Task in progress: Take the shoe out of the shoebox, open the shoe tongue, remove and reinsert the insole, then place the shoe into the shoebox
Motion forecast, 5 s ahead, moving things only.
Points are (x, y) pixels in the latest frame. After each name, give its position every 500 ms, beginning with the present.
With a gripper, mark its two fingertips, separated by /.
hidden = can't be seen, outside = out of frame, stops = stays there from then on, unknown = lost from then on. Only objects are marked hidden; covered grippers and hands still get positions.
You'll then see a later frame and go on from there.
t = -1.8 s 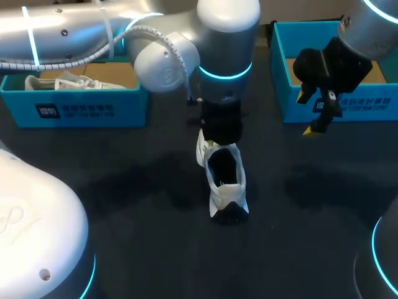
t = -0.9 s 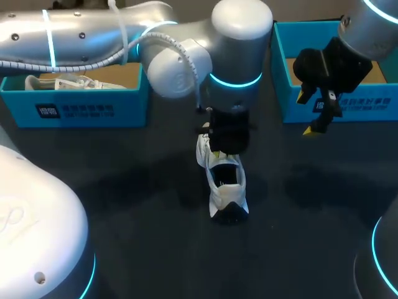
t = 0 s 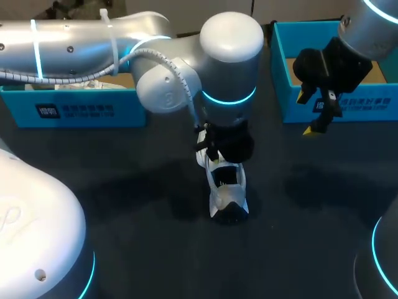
white and beige sneaker: (222, 173) (222, 173) (222, 173) (222, 173) (222, 173) (222, 173) (222, 173) (221, 173) (218, 164) (213, 137) (211, 110)
robot's left gripper: (225, 155)/(216, 160) (230, 147)/(207, 164) (231, 149)/(212, 175) (227, 162)/(224, 194) (228, 182)/(240, 213) (231, 188)/(237, 220) (231, 197)/(235, 223) (232, 204)/(233, 218) (225, 196)/(226, 207) (222, 167)/(224, 178) (215, 135)/(216, 146)

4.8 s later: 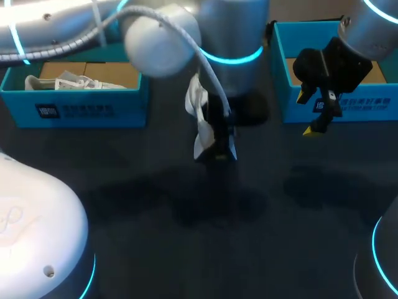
white and beige sneaker: (211, 116) (209, 100) (194, 81) (159, 66) (118, 61) (77, 62) (42, 60) (22, 50) (18, 38) (27, 20) (33, 11)
robot's left gripper: (220, 146)/(221, 157) (213, 125)/(212, 136) (193, 107)/(190, 117) (150, 92)/(146, 101) (104, 85)/(99, 94) (62, 88)/(57, 97) (27, 88)/(23, 96) (7, 78)/(3, 87) (4, 62)/(0, 70) (15, 42)/(11, 49) (23, 28)/(19, 35)

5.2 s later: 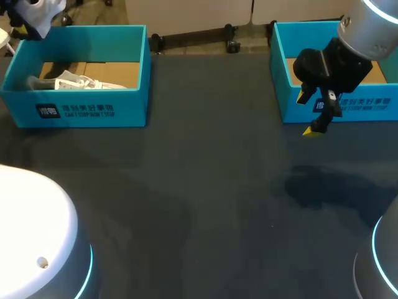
white and beige sneaker: (36, 8) (39, 7) (46, 8) (53, 11) (57, 14) (61, 18) (68, 27) (76, 37) (81, 43) (86, 48) (89, 54)
robot's left gripper: (27, 25)/(24, 31) (29, 23)/(26, 29) (31, 22)/(25, 27) (25, 23)/(16, 26) (16, 13)/(6, 14) (13, 15)/(4, 14) (22, 24)/(13, 23) (32, 35)/(23, 34) (37, 44)/(28, 44) (44, 49)/(36, 49) (47, 55)/(39, 55)

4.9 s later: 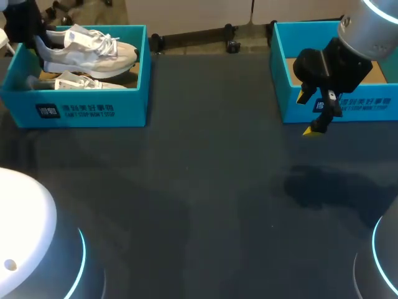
white and beige sneaker: (88, 53) (90, 58) (92, 63) stops
robot's left gripper: (47, 54)/(39, 54) (49, 60)/(40, 60) (52, 67)/(44, 66) (54, 70)/(46, 69) (58, 67)/(42, 67) (60, 59)/(42, 59) (57, 45)/(33, 44) (52, 40)/(26, 39) (50, 45)/(24, 43) (41, 55)/(15, 50) (33, 66)/(17, 63)

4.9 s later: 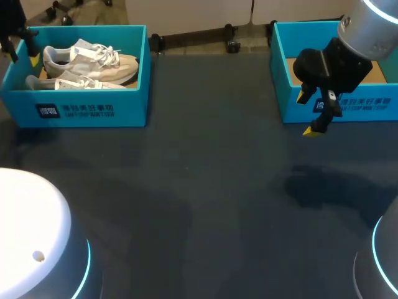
white sneaker with black logo: (80, 93) (80, 93) (80, 93) (80, 93) (80, 93) (77, 86) (73, 74) (69, 62) (66, 53) (63, 43) (61, 34)
robot's left gripper: (34, 64)/(16, 61) (31, 75)/(18, 73) (36, 83)/(19, 81) (43, 89)/(23, 86) (44, 95)/(26, 92) (38, 97)/(29, 96) (35, 92)/(31, 91) (23, 68)/(19, 67) (18, 48)/(13, 47) (10, 36)/(5, 35) (10, 36)/(5, 35)

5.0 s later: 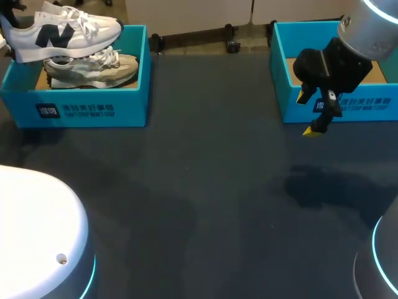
white sneaker with black logo: (61, 34) (75, 37) (88, 56) (113, 76) (148, 100) (180, 124) (196, 135) (199, 138) (205, 149) (211, 163) (215, 171)
robot's left gripper: (10, 36)/(5, 35) (22, 41)/(17, 40) (33, 59)/(27, 57) (52, 78)/(46, 77) (88, 98)/(82, 96) (121, 118)/(115, 116) (136, 128)/(130, 125) (137, 128)/(131, 125) (145, 142)/(140, 140) (157, 157)/(152, 155) (161, 164)/(156, 162)

